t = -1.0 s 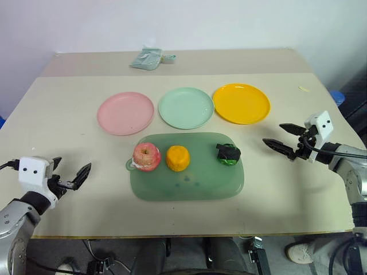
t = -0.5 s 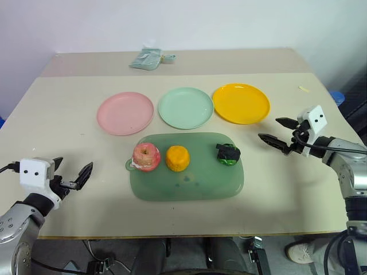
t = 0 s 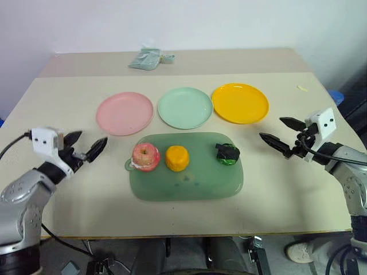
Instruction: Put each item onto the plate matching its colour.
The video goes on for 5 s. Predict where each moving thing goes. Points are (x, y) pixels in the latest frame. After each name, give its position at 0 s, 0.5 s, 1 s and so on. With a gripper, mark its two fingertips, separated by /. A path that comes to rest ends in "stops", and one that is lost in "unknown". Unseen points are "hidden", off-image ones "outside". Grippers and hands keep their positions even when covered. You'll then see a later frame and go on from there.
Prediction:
red apple: (146, 157) (145, 156) (140, 146) (124, 114) (111, 96) stops
yellow-orange toy fruit: (177, 158) (177, 158) (177, 158) (177, 158) (177, 158) (177, 158) (189, 146) (240, 106) (243, 107) stops
green toy with black tape: (228, 154) (228, 154) (228, 154) (228, 154) (228, 154) (228, 154) (228, 154) (228, 154) (223, 149) (197, 121) (180, 110)
pink plate: (125, 113) (125, 113) (124, 111) (118, 97) (113, 99) stops
left gripper: (82, 131)/(107, 137) (137, 141)/(150, 161) (132, 136)/(145, 151) (114, 107)/(131, 114) (96, 92)/(117, 101) (118, 139)/(136, 156) (129, 158)/(145, 180) (138, 162)/(153, 185) (137, 156)/(153, 179) (122, 144)/(139, 164) (89, 150)/(113, 162)
right gripper: (279, 118)/(259, 133) (243, 143)/(232, 169) (232, 152)/(222, 178) (226, 147)/(217, 174) (219, 137)/(207, 162) (191, 136)/(179, 157) (191, 136)/(180, 152) (235, 100)/(223, 114) (222, 122)/(213, 142) (193, 113)/(186, 124) (209, 109)/(200, 122)

